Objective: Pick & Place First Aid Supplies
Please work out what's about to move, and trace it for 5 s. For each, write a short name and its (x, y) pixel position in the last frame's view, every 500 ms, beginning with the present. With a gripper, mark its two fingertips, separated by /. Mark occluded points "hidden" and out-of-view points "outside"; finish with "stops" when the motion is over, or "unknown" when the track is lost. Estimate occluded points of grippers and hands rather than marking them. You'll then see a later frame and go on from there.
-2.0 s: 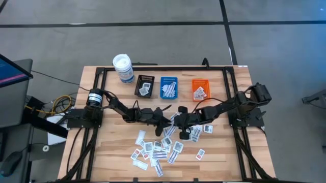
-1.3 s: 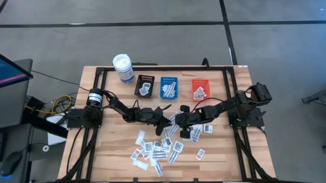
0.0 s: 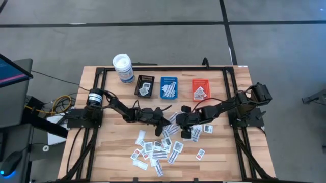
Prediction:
blue-striped bandage: (170, 127) (167, 114) (166, 90) stops
blue-striped bandage: (174, 131) (174, 132) (174, 132) (174, 132) (174, 132) (173, 131) (173, 125) (172, 110) (172, 95) stops
left gripper: (171, 123)/(171, 124) (170, 111)/(170, 112) (167, 88)/(167, 89) (166, 87)/(166, 88) (167, 91)/(168, 95) (170, 111)/(171, 115) (167, 117)/(167, 121) (166, 120)/(166, 123) (165, 122)/(165, 125) stops
right gripper: (176, 121)/(177, 126) (178, 121)/(178, 126) (177, 121)/(177, 126) (176, 123)/(176, 126) (176, 124)/(176, 127) (176, 126)/(176, 129) (175, 123)/(175, 124) (174, 109)/(174, 110) (173, 94)/(173, 96) (172, 91)/(173, 93) (173, 102)/(173, 106)

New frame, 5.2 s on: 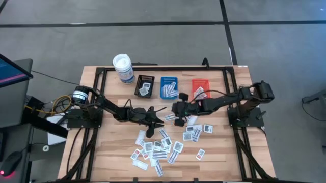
blue-striped bandage: (172, 117) (171, 116) (171, 116) (172, 111) (173, 103) (171, 96) (171, 92) (171, 91) (171, 89) stops
right gripper: (173, 109)/(174, 114) (173, 111)/(174, 115) (173, 113)/(174, 115) (173, 110)/(173, 112) (171, 102)/(172, 103) (171, 95)/(171, 96) (170, 91)/(171, 93) (170, 91)/(170, 92) (169, 88)/(170, 90) stops

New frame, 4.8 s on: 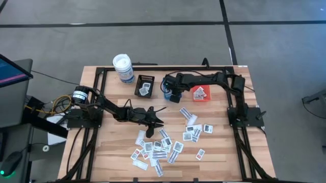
blue-striped bandage: (185, 113) (185, 113) (185, 113) (185, 113) (186, 113) (180, 97) (173, 89) stops
right gripper: (169, 87)/(170, 91) (168, 86)/(168, 90) (179, 102)/(179, 106) (183, 110)/(184, 114) (184, 112)/(184, 114) (178, 96)/(179, 98) (173, 87)/(173, 89) stops

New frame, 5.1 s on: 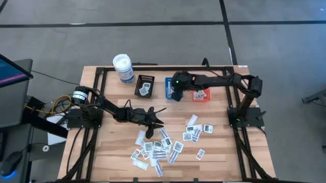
blue-striped bandage: (171, 88) hidden hidden hidden hidden hidden hidden (179, 87) stops
right gripper: (172, 85)/(173, 89) (171, 85)/(171, 88) (170, 84)/(171, 87) (170, 83)/(170, 86) (170, 82)/(170, 85) (172, 95)/(172, 99) (174, 109)/(174, 113) (176, 122)/(176, 127) (171, 123)/(171, 127) (166, 124)/(165, 130) (164, 126)/(164, 130)

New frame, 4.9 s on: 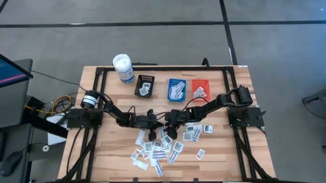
blue-striped bandage: (163, 132) (163, 132) (166, 124) (175, 92) (178, 89) stops
square wipe packet: (157, 146) (157, 146) (157, 146) (157, 146) (157, 146) (157, 146) (158, 146) (158, 146) (158, 146) (159, 142) (160, 138)
left gripper: (164, 125)/(164, 126) (166, 124)/(166, 125) (166, 124)/(166, 125) (167, 126)/(167, 127) (167, 126)/(167, 127) (167, 126)/(167, 127) (164, 131)/(163, 133) (161, 137)/(160, 140) (160, 141)/(158, 145) (161, 137)/(160, 140) (162, 133)/(162, 135)
right gripper: (165, 126)/(164, 131) (164, 128)/(164, 129) (166, 120)/(166, 122) (175, 93)/(175, 94) (180, 84)/(179, 86) (181, 78)/(180, 83) (181, 93)/(181, 98) (182, 107)/(182, 112) (182, 119)/(183, 124) stops

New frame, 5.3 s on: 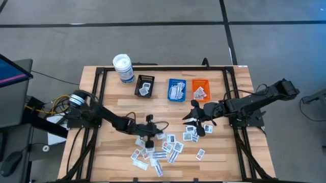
square wipe packet: (160, 135) (151, 100) (147, 87) (146, 89) (146, 91) stops
white wrapped bandage: (140, 137) (140, 137) (140, 137) (140, 137) (140, 137) (140, 137) (141, 136) (145, 132) (155, 121) (158, 116) (158, 115)
left gripper: (162, 131)/(162, 132) (151, 97)/(151, 98) (147, 83)/(147, 85) (151, 88)/(151, 92) (155, 115)/(155, 119) (146, 130)/(145, 134) (141, 131)/(140, 135) (145, 128)/(144, 130) (155, 117)/(155, 118) (157, 112)/(157, 113) (157, 111)/(157, 112)
right gripper: (182, 119)/(183, 124) (182, 117)/(182, 122) (182, 117)/(182, 121) (182, 117)/(182, 121) (182, 117)/(182, 121) (182, 117)/(182, 121) (182, 117)/(182, 121) (181, 116)/(181, 120) (173, 112)/(172, 116) (162, 111)/(161, 115) (158, 112)/(157, 116)

